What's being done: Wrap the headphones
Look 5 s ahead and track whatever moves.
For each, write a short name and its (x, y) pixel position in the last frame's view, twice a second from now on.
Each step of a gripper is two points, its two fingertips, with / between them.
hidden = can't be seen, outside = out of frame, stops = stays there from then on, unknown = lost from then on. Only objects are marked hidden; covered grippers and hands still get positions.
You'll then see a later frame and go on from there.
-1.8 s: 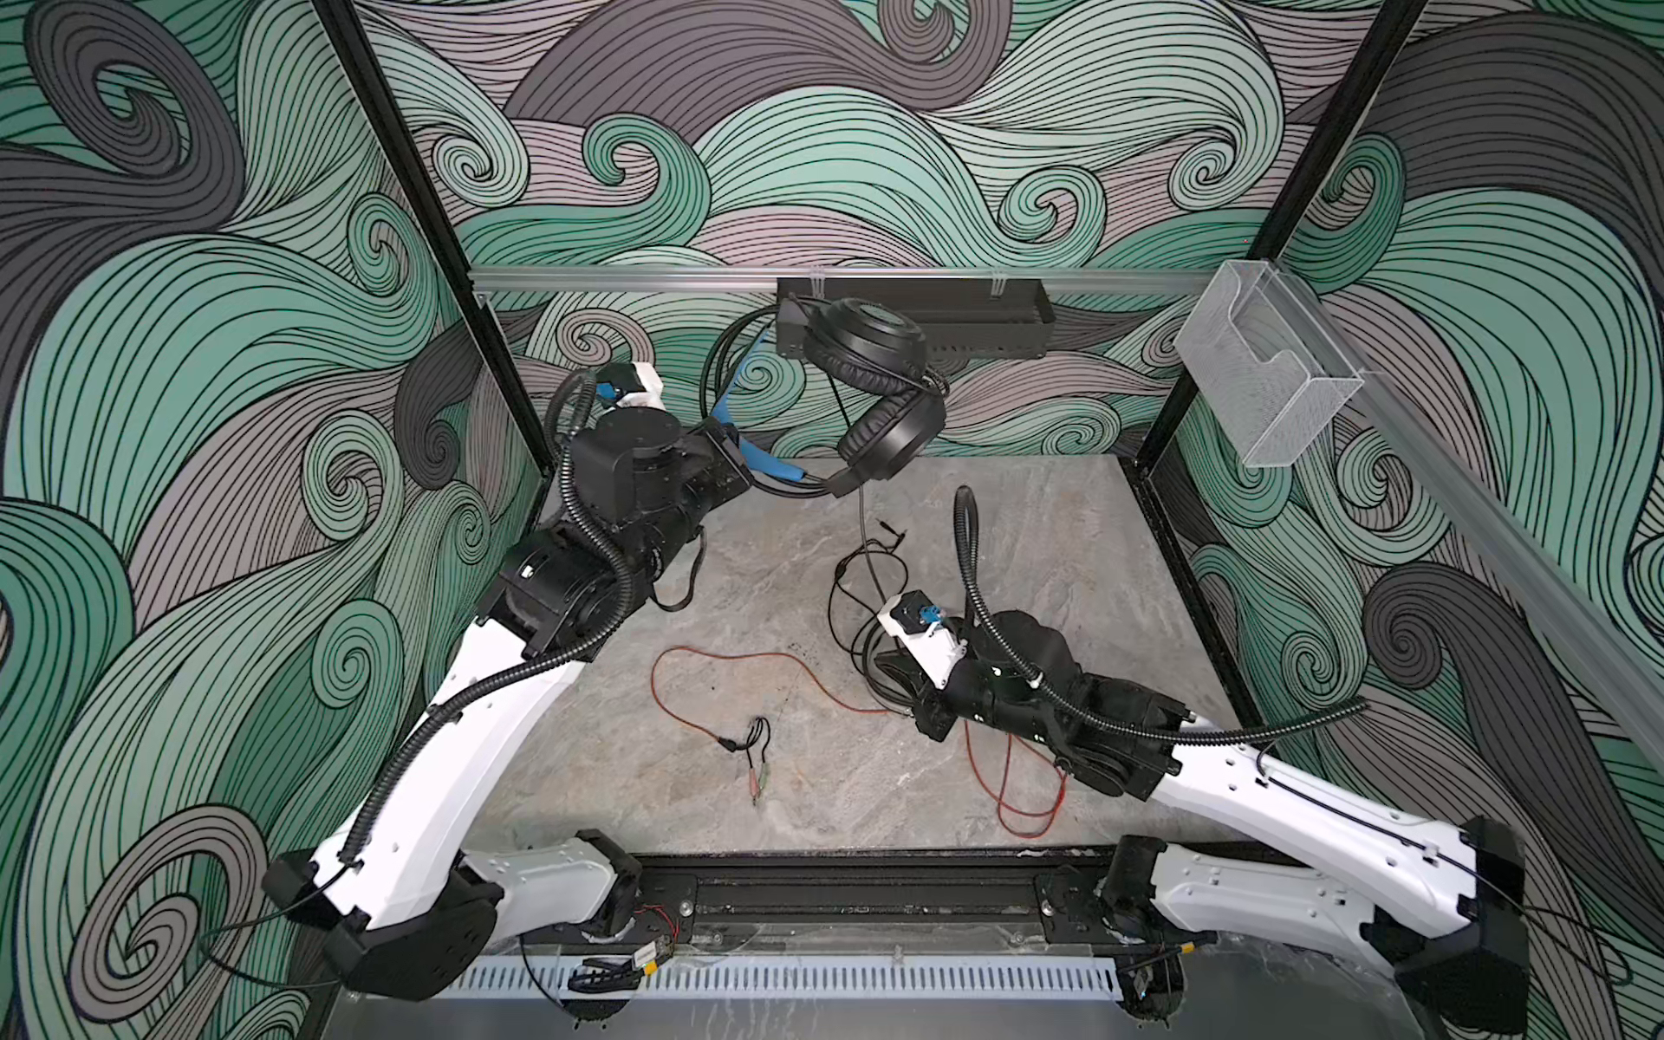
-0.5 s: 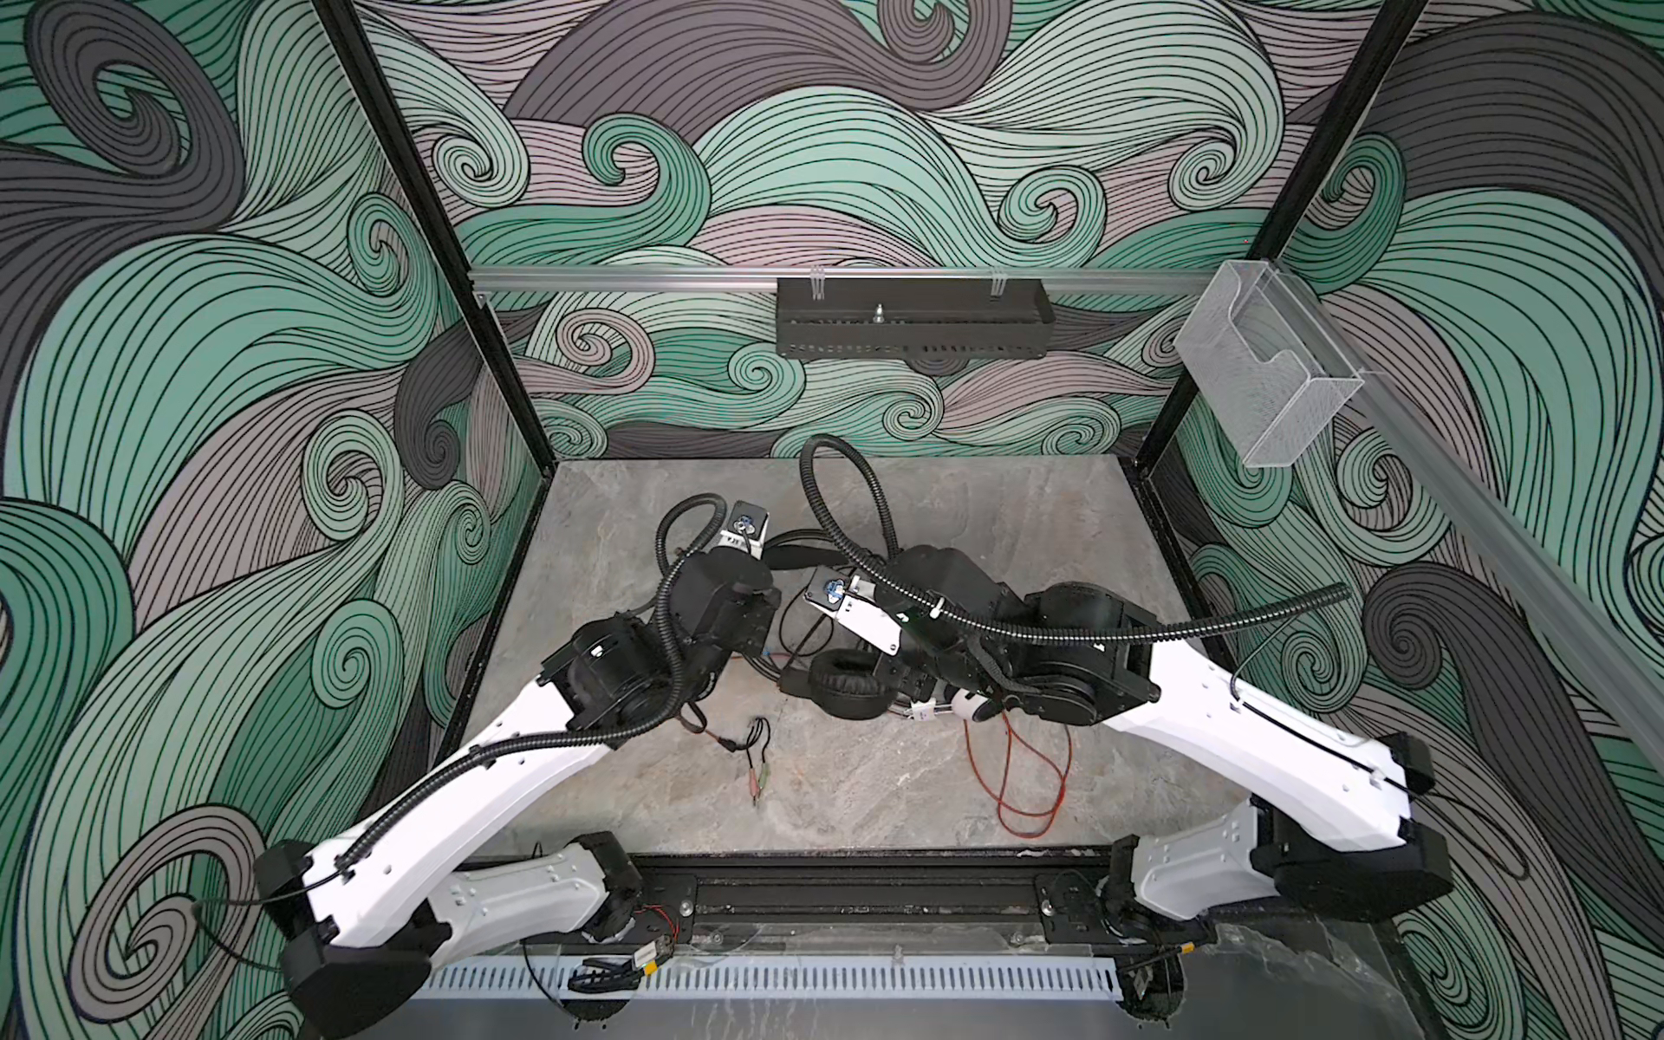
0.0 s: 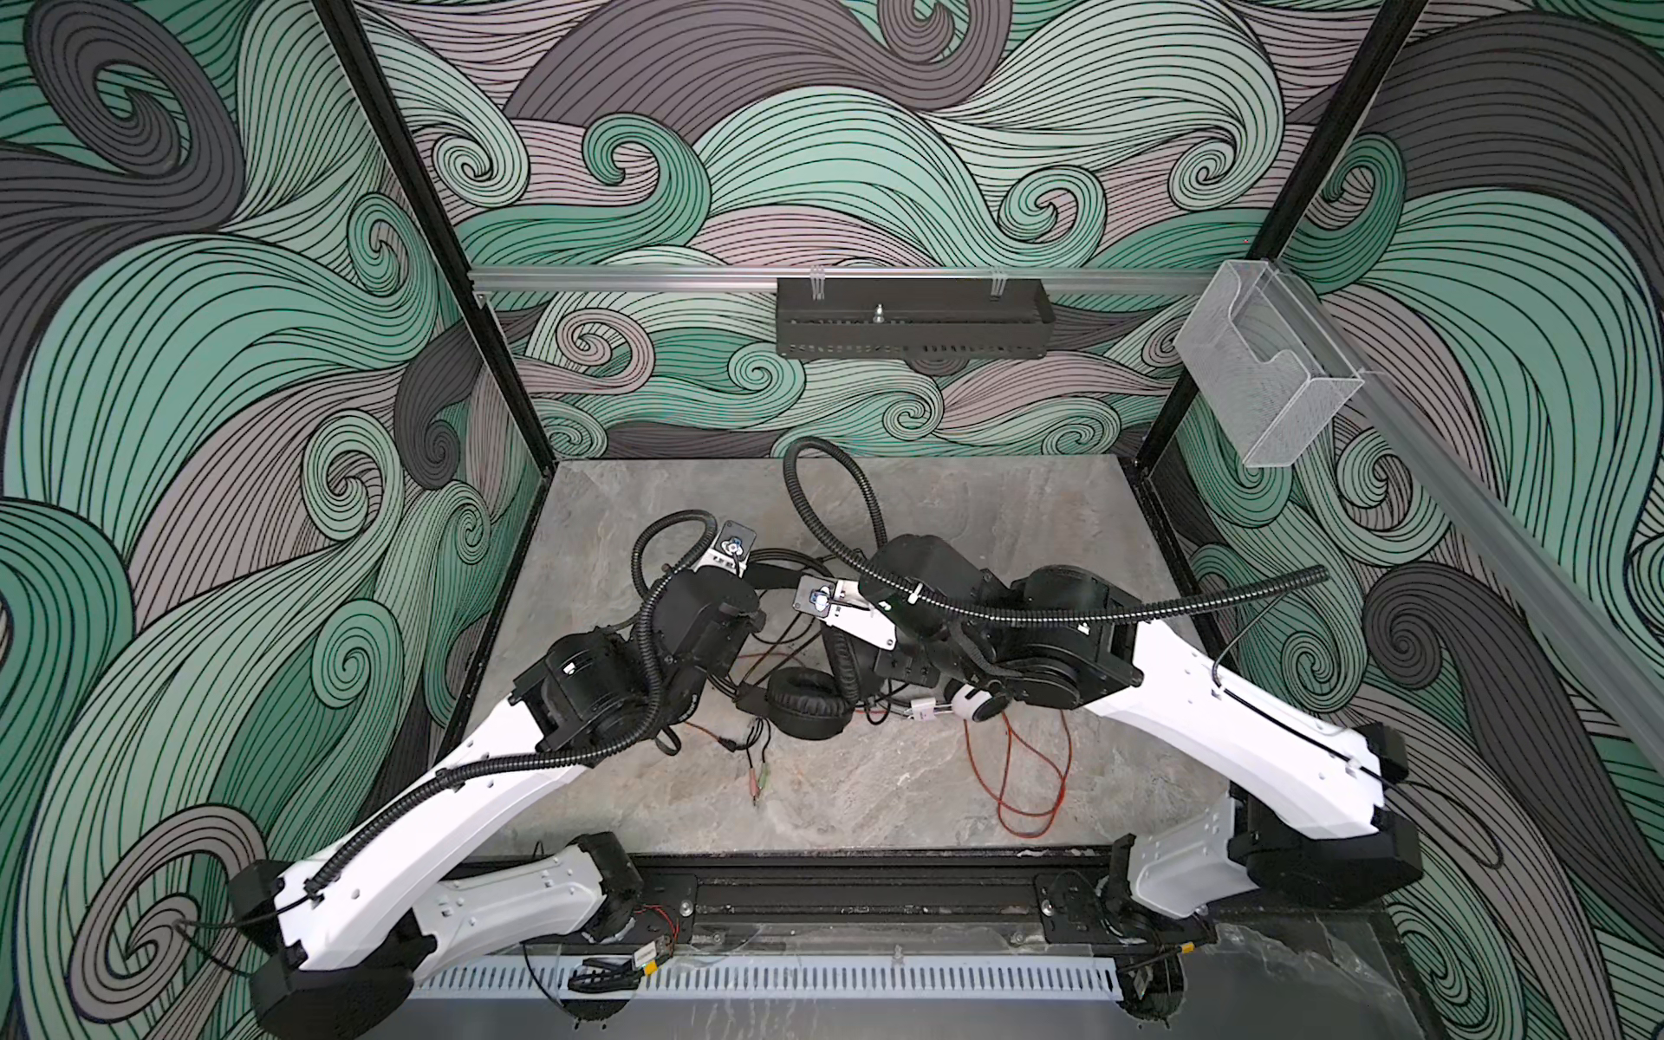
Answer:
black and blue wired headphones: (801, 647) (803, 627) (809, 645) (815, 672) (818, 719) (819, 707) (836, 679) (865, 639) (898, 601) (909, 575) (915, 555)
robot's left gripper: (706, 588)/(707, 589) (689, 577)/(691, 578) (686, 575)/(687, 576) (716, 603)/(718, 604) (729, 629)/(730, 630) (722, 620)/(724, 621) (728, 582)/(730, 583) (748, 553)/(750, 553) (776, 513)/(778, 513) (780, 505)/(782, 505) (788, 492)/(790, 493)
robot's right gripper: (873, 607)/(874, 604) (839, 625)/(840, 622) (863, 629)/(865, 626) (897, 580)/(899, 575) (886, 576)/(889, 567) (916, 571)/(921, 563) (896, 598)/(920, 566) (854, 591)/(877, 564) (838, 588)/(847, 577) (848, 590)/(850, 588) (870, 617)/(872, 615)

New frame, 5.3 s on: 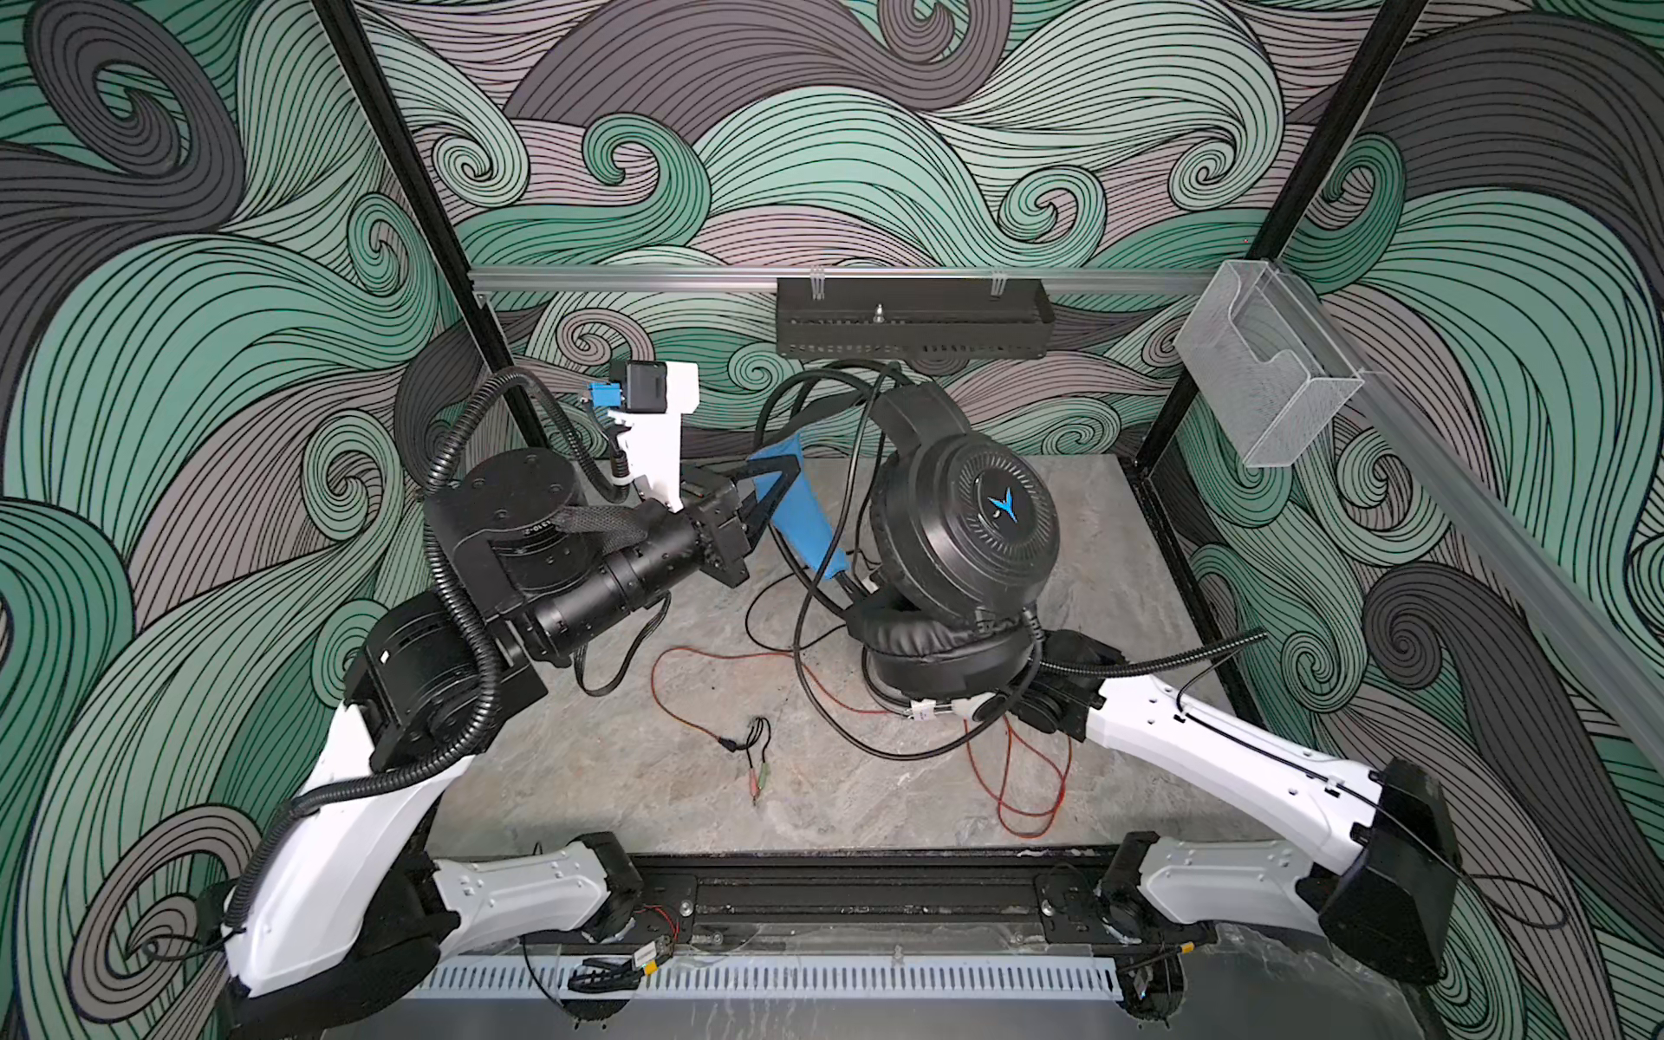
black and blue wired headphones: (918, 543) (889, 442) (868, 434) (849, 497) (828, 548) (807, 568) (801, 586) (801, 607) (804, 622) (807, 638) (809, 655)
robot's left gripper: (792, 460)/(794, 461) (757, 414)/(759, 414) (729, 404)/(730, 404) (748, 482)/(750, 482) (728, 516)/(730, 516) (706, 531)/(708, 531) (697, 542)/(699, 543) (702, 556)/(704, 557) (711, 566)/(713, 567) (706, 576)/(708, 577) (707, 587)/(709, 588)
robot's right gripper: (876, 639)/(877, 637) (882, 683)/(884, 682) (870, 718)/(871, 716) (831, 683)/(832, 680) (858, 639)/(859, 636) (913, 605)/(913, 602) (946, 538)/(947, 535) (885, 502)/(887, 500) (850, 495)/(851, 492) (926, 467)/(928, 465) (958, 471)/(960, 469)

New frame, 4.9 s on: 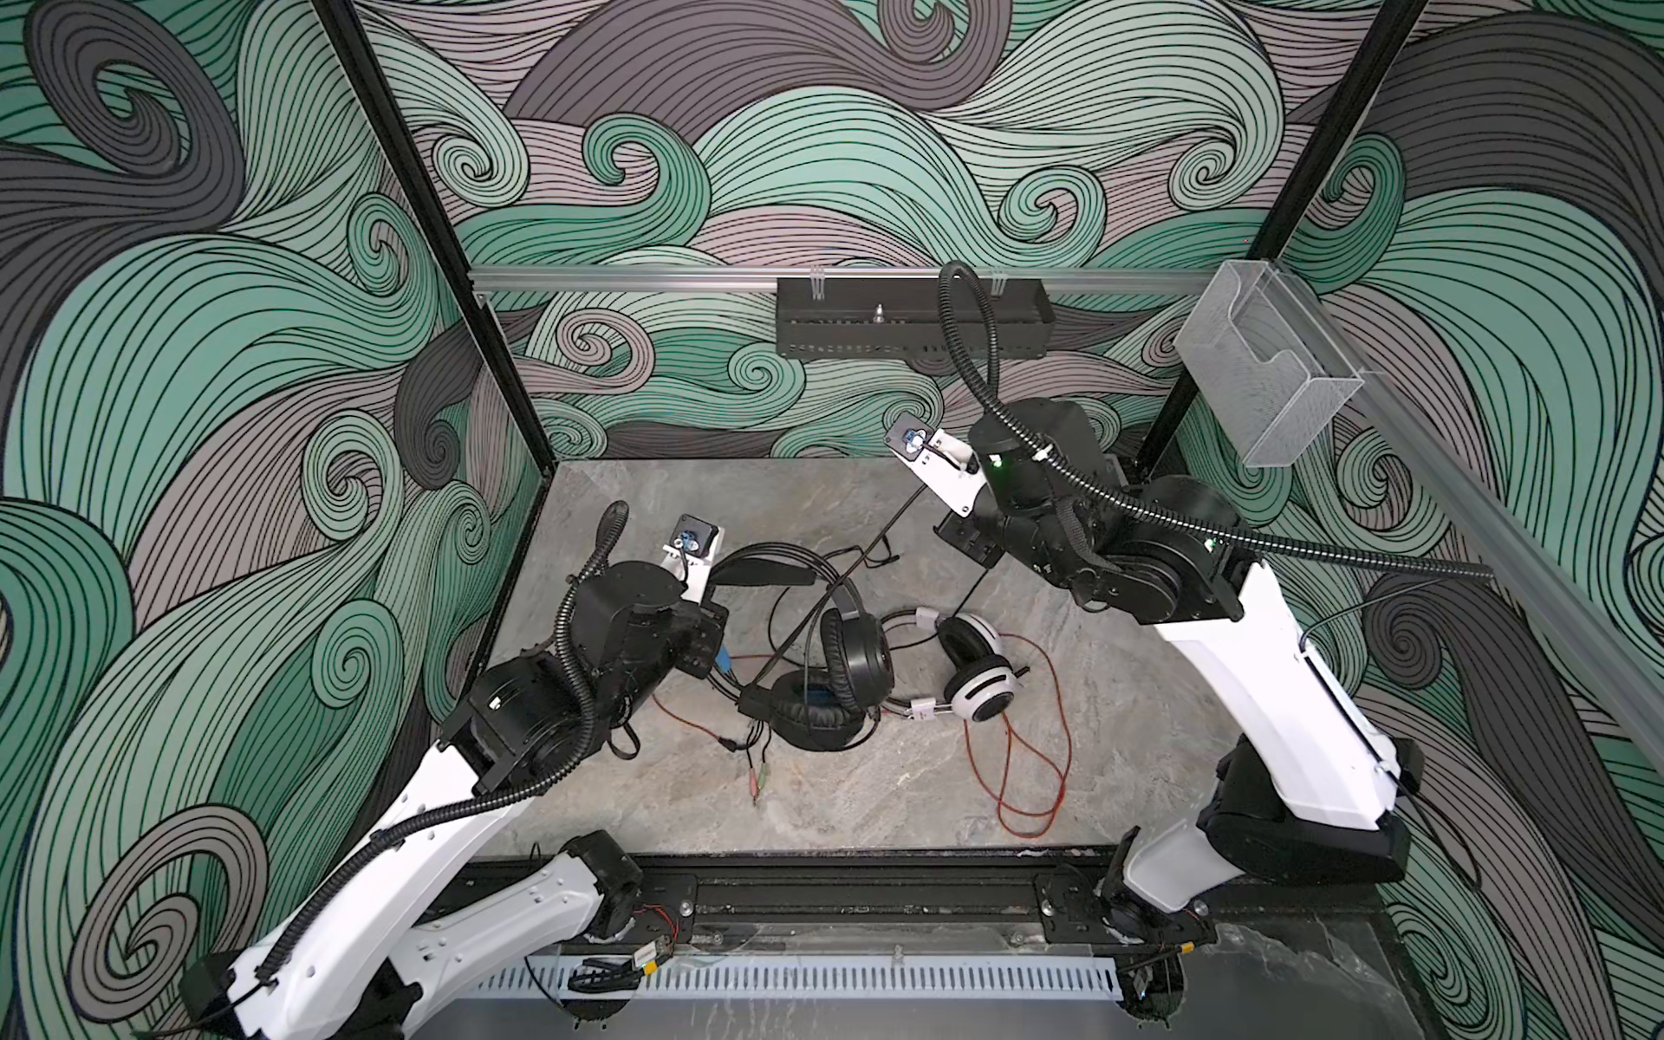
black and blue wired headphones: (809, 653) (809, 665) (818, 678) (837, 614) (856, 559) (874, 517) (889, 477) (883, 443) (866, 398) (840, 387) (821, 531)
robot's left gripper: (708, 586)/(709, 587) (709, 596)/(711, 597) (721, 606)/(723, 607) (719, 546)/(721, 546) (746, 489)/(748, 489) (753, 466)/(754, 466) (766, 441)/(768, 441) (763, 419)/(764, 419) (748, 400)/(749, 400) (707, 382)/(709, 381) (717, 505)/(719, 505)
robot's right gripper: (952, 474)/(954, 472) (985, 440)/(986, 438) (957, 475)/(959, 473) (939, 498)/(941, 497) (888, 516)/(891, 511) (859, 557)/(860, 555) (849, 590)/(855, 582) (835, 604)/(842, 596) (827, 631)/(829, 630) (832, 678)/(833, 676) (849, 629)/(850, 627)

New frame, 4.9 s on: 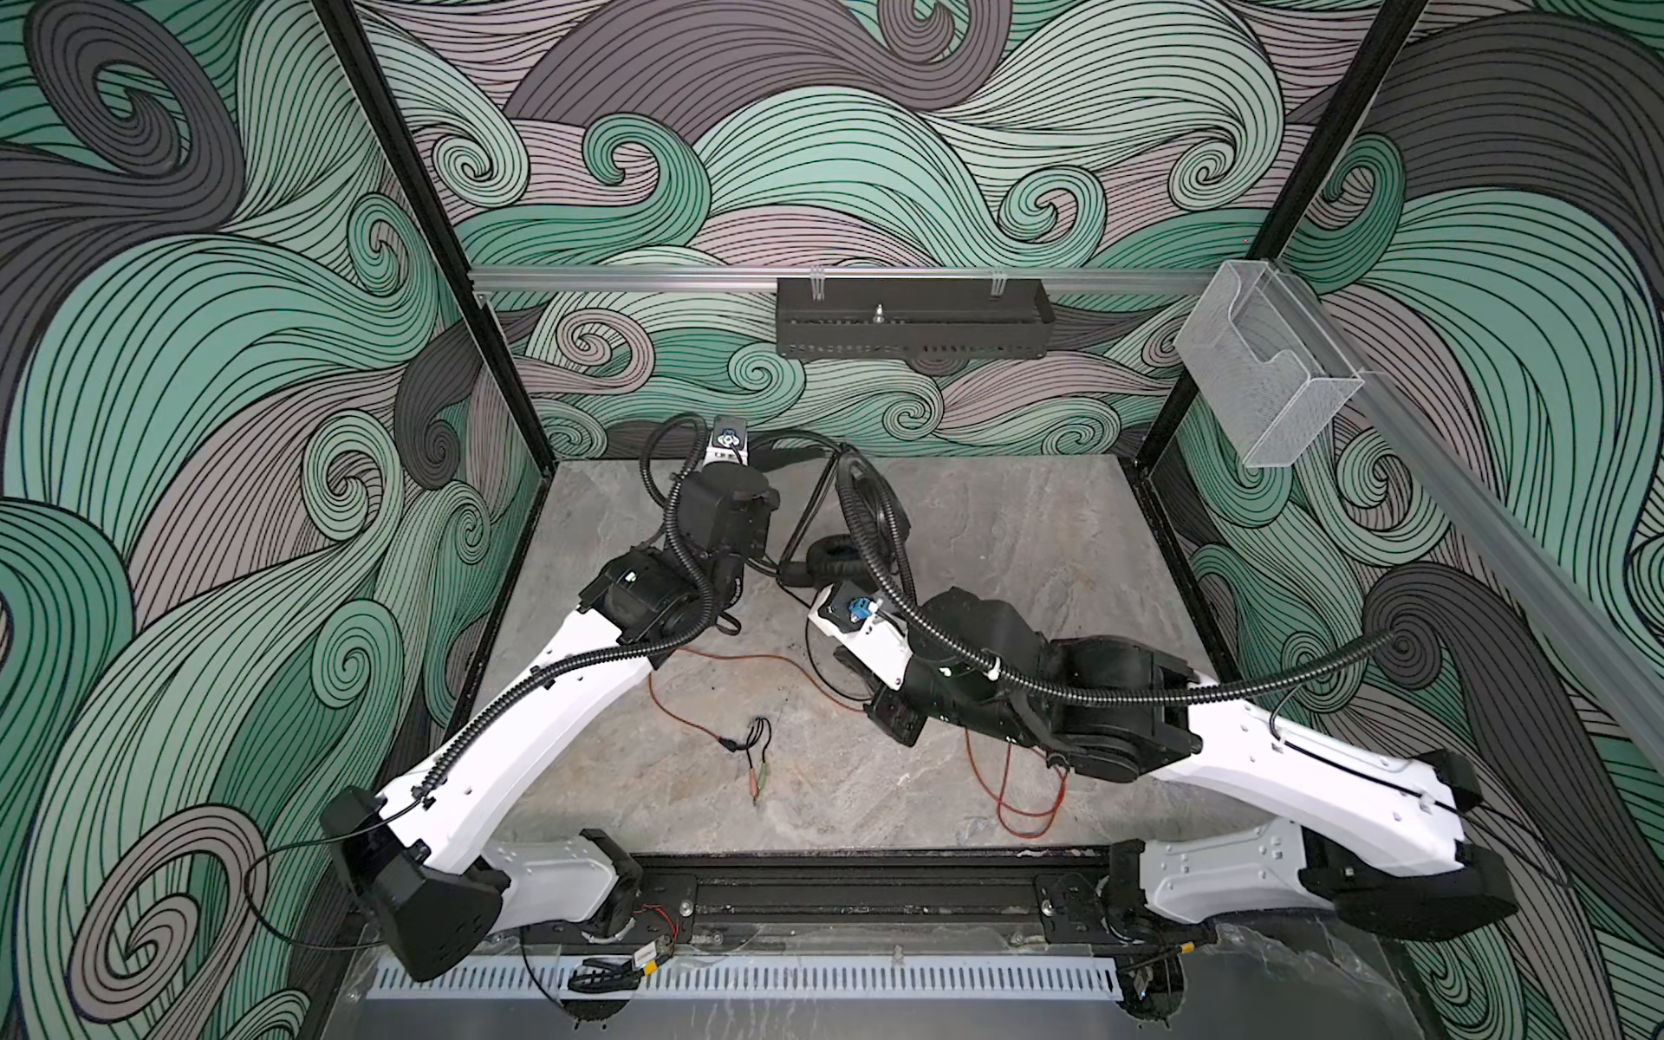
black and blue wired headphones: (819, 520) (828, 574) (838, 628) (849, 658) (866, 597) (869, 520) (862, 432) (839, 421) (806, 536) (800, 645) (809, 675)
robot's left gripper: (720, 485)/(721, 485) (724, 562)/(726, 562) (732, 586)/(734, 587) (743, 573)/(745, 574) (756, 513)/(758, 514) (757, 463)/(759, 464) (735, 429)/(737, 429) (709, 404)/(710, 403) (705, 556)/(706, 556) (715, 594)/(716, 595) (738, 635)/(740, 636)
robot's right gripper: (839, 654)/(840, 652) (878, 558)/(879, 555) (901, 546)/(904, 542) (901, 555)/(915, 539) (859, 558)/(875, 542) (844, 578)/(852, 570) (835, 597)/(837, 596) (825, 654)/(826, 651) (826, 687)/(827, 684) (832, 646)/(833, 643) (838, 640)/(838, 638)

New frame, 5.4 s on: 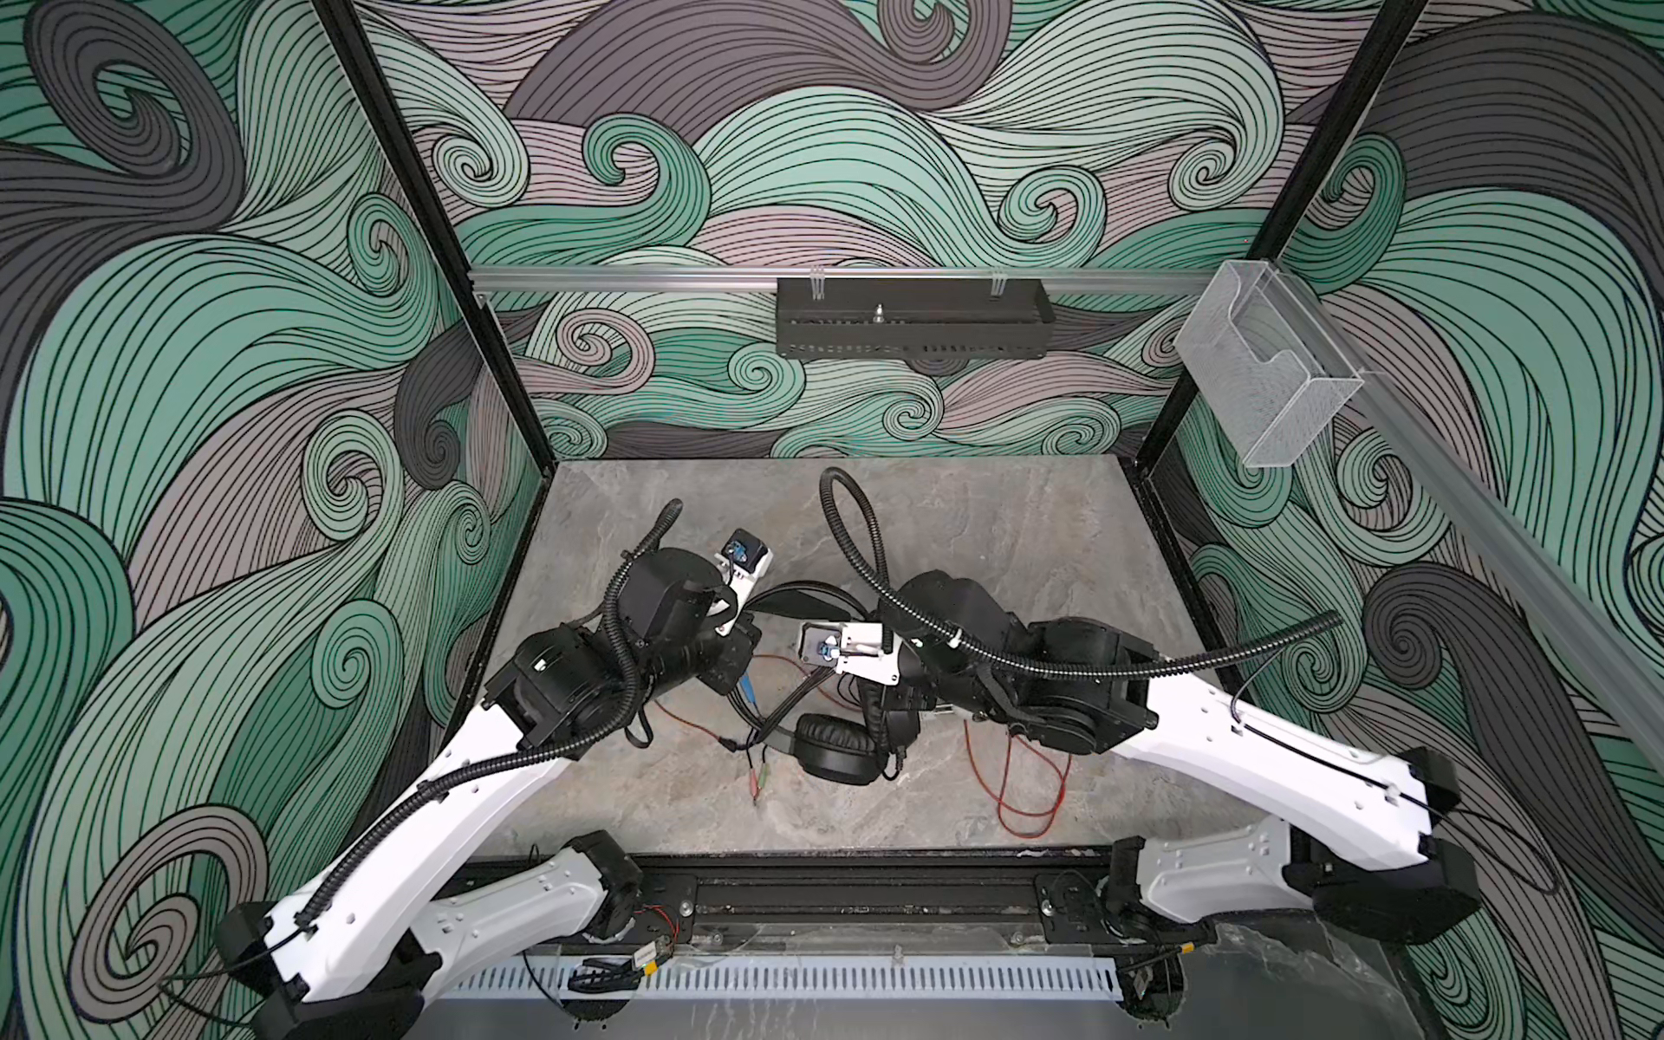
black and blue wired headphones: (816, 689) (810, 716) (817, 707) (835, 681) (848, 672) (861, 652) (875, 635) (883, 625) (885, 617) (887, 611) (876, 580)
robot's left gripper: (748, 620)/(749, 621) (741, 643)/(742, 644) (735, 617)/(737, 618) (730, 601)/(731, 601) (736, 590)/(737, 590) (752, 571)/(754, 572) (768, 560)/(769, 560) (773, 554)/(775, 555) (774, 550)/(776, 551) (774, 547)/(775, 547) (756, 531)/(758, 531)
robot's right gripper: (857, 630)/(857, 626) (886, 614)/(889, 603) (922, 616)/(948, 572) (944, 690)/(981, 634) (893, 694)/(927, 644) (896, 684)/(933, 642) (875, 696)/(905, 658) (854, 683)/(881, 654) (843, 674)/(862, 652) (848, 685)/(865, 663) (853, 683)/(860, 673)

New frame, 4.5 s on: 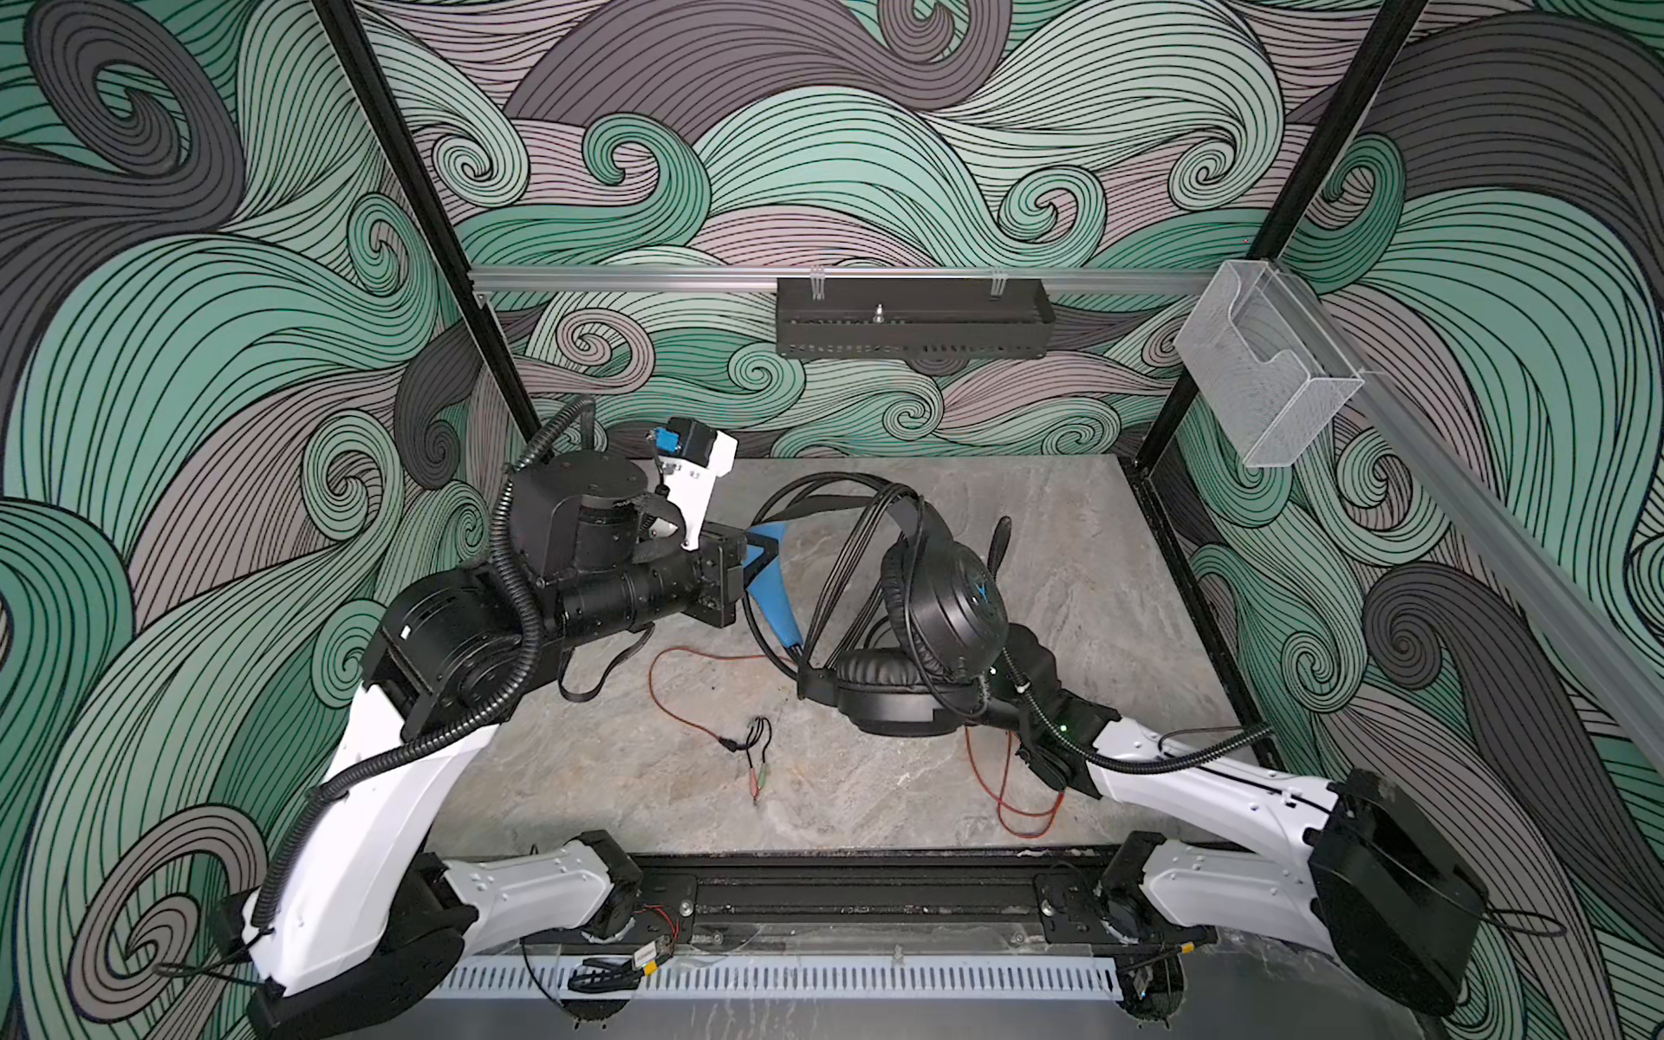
black and blue wired headphones: (887, 611) (876, 580) (868, 561) (866, 554) (848, 511) (828, 475) (815, 505) (803, 584) (808, 645) (798, 649) (808, 618)
robot's left gripper: (774, 547)/(775, 547) (757, 531)/(758, 531) (749, 527)/(751, 527) (745, 525)/(746, 525) (724, 509)/(726, 509) (713, 489)/(714, 488) (708, 503)/(709, 502) (705, 579)/(706, 579) (731, 616)/(733, 616) (736, 635)/(738, 635) (727, 620)/(729, 619)
robot's right gripper: (848, 685)/(865, 663) (853, 683)/(860, 673) (855, 688)/(866, 673) (860, 688)/(868, 677) (888, 690)/(891, 687) (886, 720)/(889, 716) (858, 759)/(861, 753) (821, 740)/(822, 733) (801, 667)/(803, 661) (745, 729)/(746, 722) (748, 751)/(749, 744)

